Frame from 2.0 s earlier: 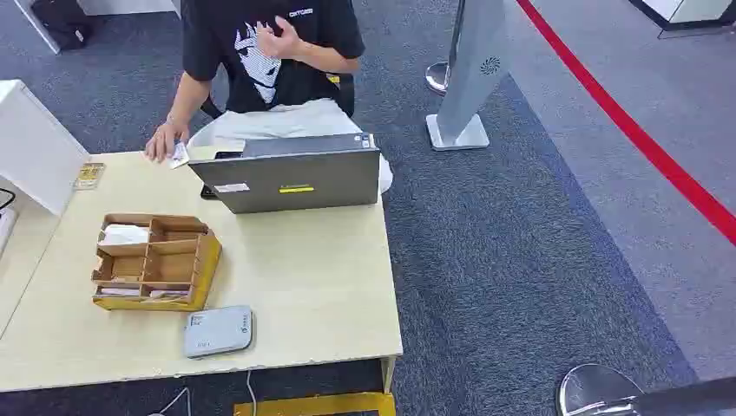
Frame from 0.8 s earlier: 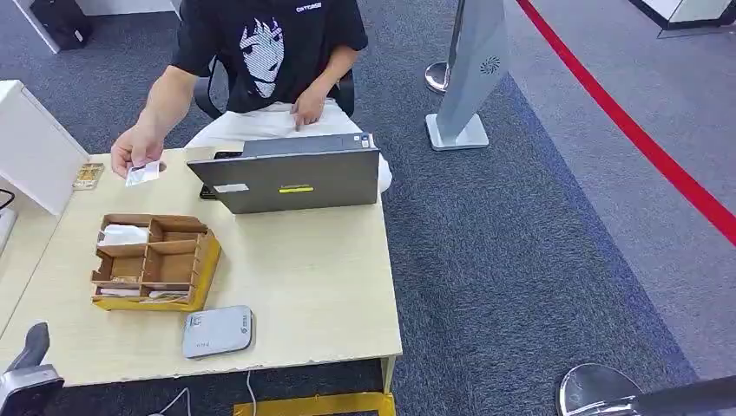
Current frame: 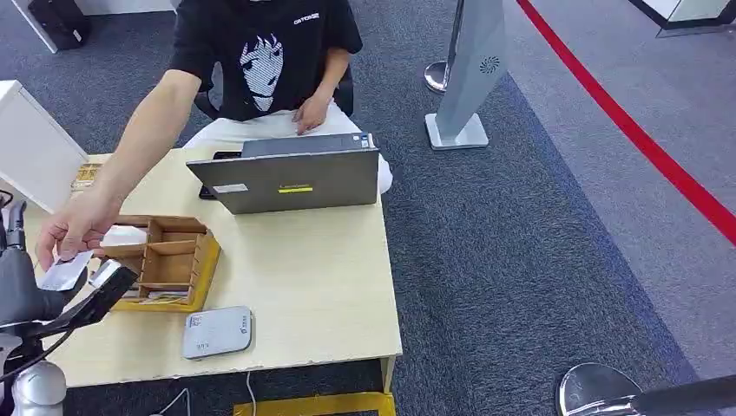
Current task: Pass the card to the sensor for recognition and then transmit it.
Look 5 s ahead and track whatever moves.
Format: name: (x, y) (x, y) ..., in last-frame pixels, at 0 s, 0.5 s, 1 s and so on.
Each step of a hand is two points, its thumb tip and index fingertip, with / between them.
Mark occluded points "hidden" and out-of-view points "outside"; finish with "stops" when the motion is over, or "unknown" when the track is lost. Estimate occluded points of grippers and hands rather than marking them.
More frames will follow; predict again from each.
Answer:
white card: (66, 271) (72, 248) (64, 232) (83, 260) (159, 308) (181, 299) (197, 295) (173, 331) (147, 358) (123, 365) (68, 336)
left robot hand: (81, 274)/(20, 203) (78, 255)/(63, 217) (63, 239)/(55, 225) (101, 245)/(86, 240) (156, 315)/(146, 311) (182, 302)/(170, 298) (198, 294)/(188, 289) (183, 326)/(174, 319) (158, 353)/(148, 346) (135, 356)/(123, 352) (85, 324)/(71, 321)
right robot hand: outside outside outside outside outside (437, 414)/(450, 372) (437, 414)/(450, 371) (433, 402)/(466, 362) outside outside outside
human hand on the left: (66, 256)/(47, 268) (67, 238)/(56, 233) (68, 221)/(53, 223) (90, 209)/(84, 217) (124, 211)/(113, 216) (122, 208)/(110, 214) stops

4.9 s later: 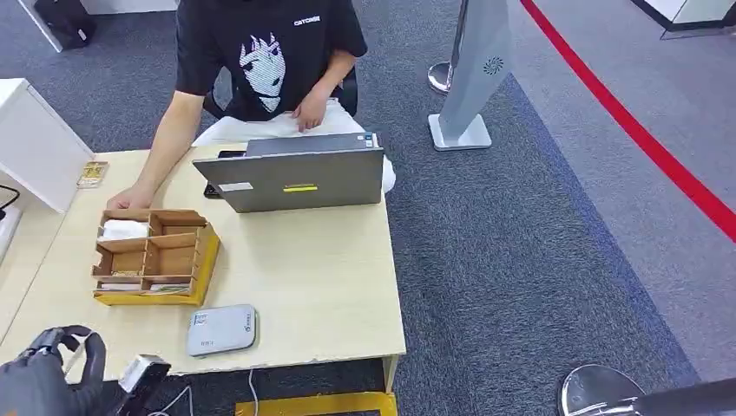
white card: (76, 353) (39, 269) (69, 225) (90, 211) hidden hidden hidden (146, 201) stops
left robot hand: (93, 339)/(78, 338) (50, 265)/(42, 256) (72, 231)/(67, 217) (89, 221)/(86, 205) (117, 230)/(112, 198) (151, 243)/(140, 192) (183, 261)/(171, 195) (212, 294)/(209, 230) (200, 310)/(196, 246) (162, 313)/(150, 248) (145, 317)/(128, 254)
human hand on the left: (121, 206)/(109, 213) (120, 206)/(108, 213) (74, 201)/(79, 216) (73, 194)/(84, 209) (96, 197)/(99, 209) (120, 203)/(113, 212) (138, 207)/(120, 217) (124, 209)/(100, 232) (119, 211)/(92, 239) stops

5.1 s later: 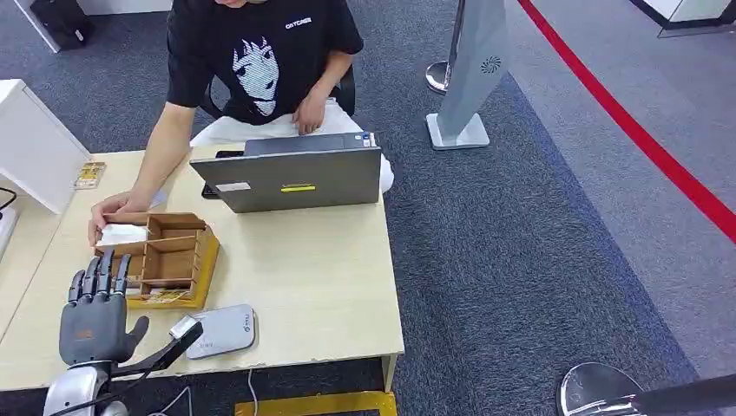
small yellow and white card: (121, 291) hidden hidden hidden hidden hidden hidden (109, 271) (82, 211) (69, 175) (77, 173)
left robot hand: (145, 318)/(127, 255) (167, 319)/(153, 256) (169, 321)/(155, 257) (165, 320)/(150, 255) (159, 314)/(149, 263) (149, 305)/(149, 290) (144, 305)/(144, 291) (126, 281)/(125, 267) (91, 218)/(88, 204) (75, 190)/(65, 168) (86, 213)/(62, 173)
human hand on the left: (120, 211)/(92, 244) (119, 211)/(92, 244) (118, 211)/(92, 244) (118, 211)/(92, 244) (118, 211)/(92, 244) (118, 211)/(92, 245) (118, 212)/(92, 244) (110, 205)/(87, 233) (89, 184)/(75, 207) (77, 171)/(69, 187) (79, 166)/(72, 178)

